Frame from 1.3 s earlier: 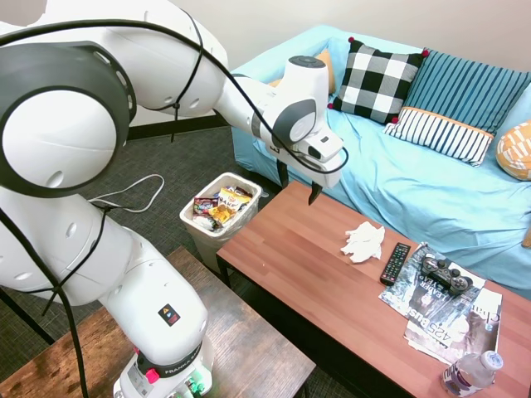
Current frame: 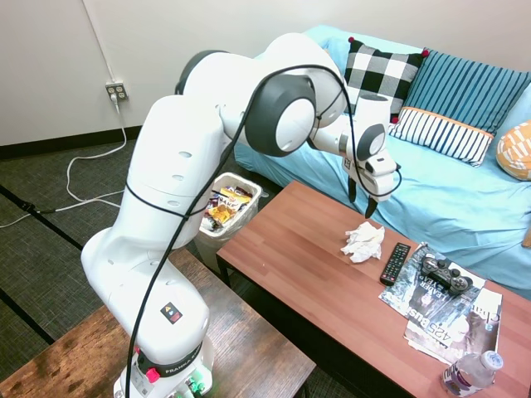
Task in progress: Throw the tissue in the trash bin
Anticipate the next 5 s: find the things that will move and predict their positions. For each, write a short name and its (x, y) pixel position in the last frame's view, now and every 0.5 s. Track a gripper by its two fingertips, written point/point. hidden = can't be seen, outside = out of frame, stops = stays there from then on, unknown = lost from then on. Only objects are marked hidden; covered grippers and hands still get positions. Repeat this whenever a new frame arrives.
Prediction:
crumpled white tissue: (363, 242) (362, 242) (361, 242) (362, 243) (363, 245) (363, 243) (352, 221) (266, 178) (217, 183) (213, 199) (210, 213)
robot gripper: (352, 201)/(367, 218) (353, 222)/(366, 239) (352, 234)/(364, 251) (350, 236)/(360, 250) (353, 240)/(359, 248) (355, 238)/(358, 240) (344, 213)/(346, 216) (257, 176)/(259, 178) (208, 184)/(211, 185) (206, 191)/(211, 192) (203, 197)/(212, 198)

